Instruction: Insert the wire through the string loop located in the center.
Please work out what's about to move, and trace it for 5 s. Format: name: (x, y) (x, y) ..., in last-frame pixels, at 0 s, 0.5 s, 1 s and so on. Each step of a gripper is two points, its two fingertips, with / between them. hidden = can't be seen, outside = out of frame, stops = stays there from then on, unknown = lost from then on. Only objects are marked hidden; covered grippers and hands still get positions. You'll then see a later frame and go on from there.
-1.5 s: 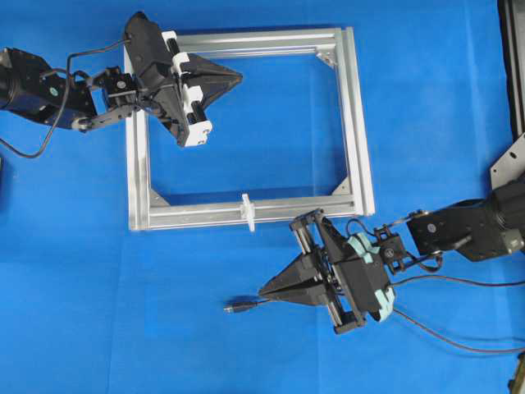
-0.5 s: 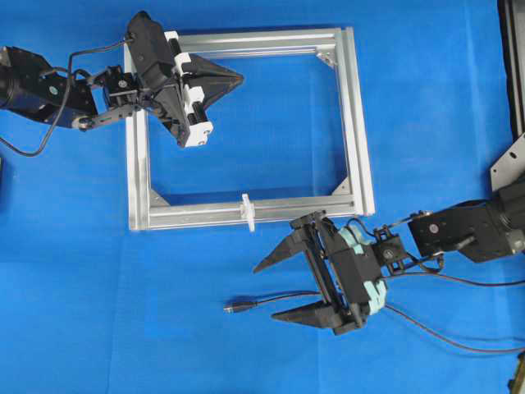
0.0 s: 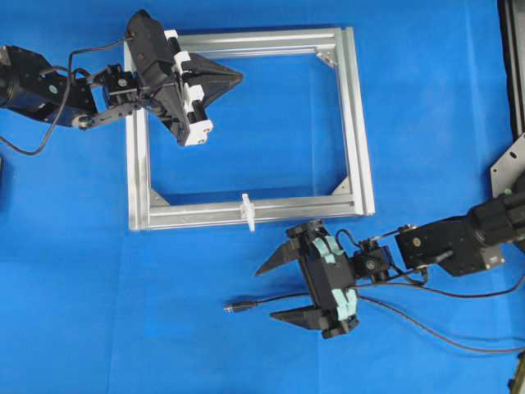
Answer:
black wire with plug: (371, 302) (371, 298) (371, 295) (371, 293) (369, 292) (369, 291) (369, 291) (381, 286) (398, 273) (401, 259) (402, 239)
robot's right gripper: (269, 321)/(257, 277) (269, 320)/(259, 278) (262, 303)/(262, 302) (263, 304)/(262, 303) (264, 306)/(263, 305) (264, 306)/(263, 305) (264, 306)/(263, 304) (270, 303)/(270, 301) (317, 287)/(316, 285) (314, 276)/(314, 274) (305, 229)/(305, 228)

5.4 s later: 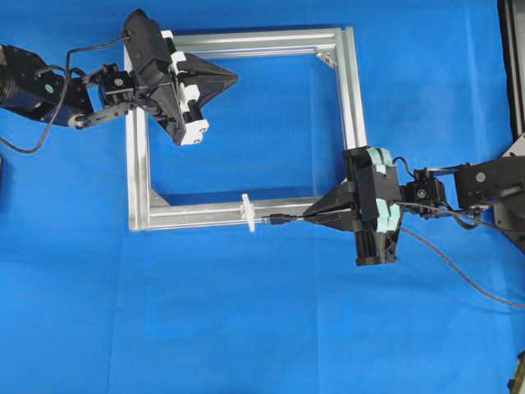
black wire with plug: (402, 229) (402, 229) (402, 229) (402, 229) (398, 231) (380, 239) (369, 245) stops
robot's left gripper: (234, 81)/(235, 84) (233, 81)/(235, 84) (233, 80)/(235, 84) (233, 80)/(235, 84) (233, 80)/(235, 84) (233, 81)/(235, 84) (234, 81)/(235, 84) (229, 118)/(230, 122) (220, 205)/(220, 209) (217, 203)/(216, 221) (216, 186)/(214, 240)
robot's right gripper: (305, 218)/(305, 217) (306, 218)/(305, 216) (306, 218)/(305, 217) (306, 218)/(305, 216) (302, 218)/(302, 217) (268, 222)/(268, 221) (247, 225)/(246, 224) stops

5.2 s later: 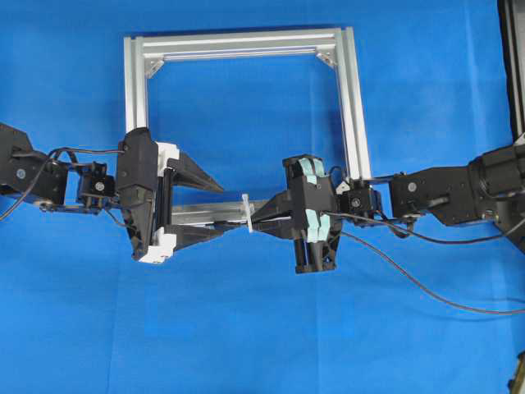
black wire with plug: (367, 246) (367, 246) (367, 246) (367, 246) (367, 246) (367, 245) (366, 244) (364, 244) (362, 244) (343, 249) (322, 256)
robot's left gripper: (217, 187)/(215, 241) (219, 193)/(217, 246) (221, 194)/(218, 246) (220, 194)/(218, 246) (219, 194)/(217, 247) (217, 201)/(216, 241) (215, 219)/(215, 228) (215, 219)/(215, 227) (213, 218)/(213, 226) (158, 209)/(158, 218) (109, 206)/(108, 214)
robot's right gripper: (247, 225)/(247, 224) (247, 225)/(247, 224) (247, 225)/(247, 224) (247, 225)/(247, 224) (247, 225)/(247, 224) (247, 225)/(247, 224) (247, 225)/(247, 223) (249, 229)/(249, 219) (257, 253)/(255, 200) (274, 249)/(272, 197) (275, 249)/(273, 197)

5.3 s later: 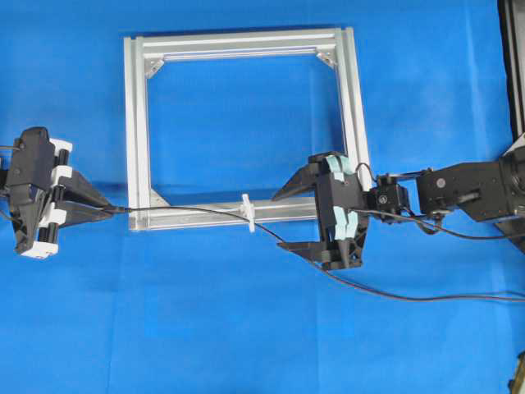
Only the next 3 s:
robot's left gripper: (106, 206)/(105, 214) (108, 191)/(102, 232) (114, 189)/(107, 234) stops
robot's right gripper: (275, 249)/(272, 197) (275, 249)/(272, 197) (274, 249)/(271, 195) (280, 245)/(276, 187) stops

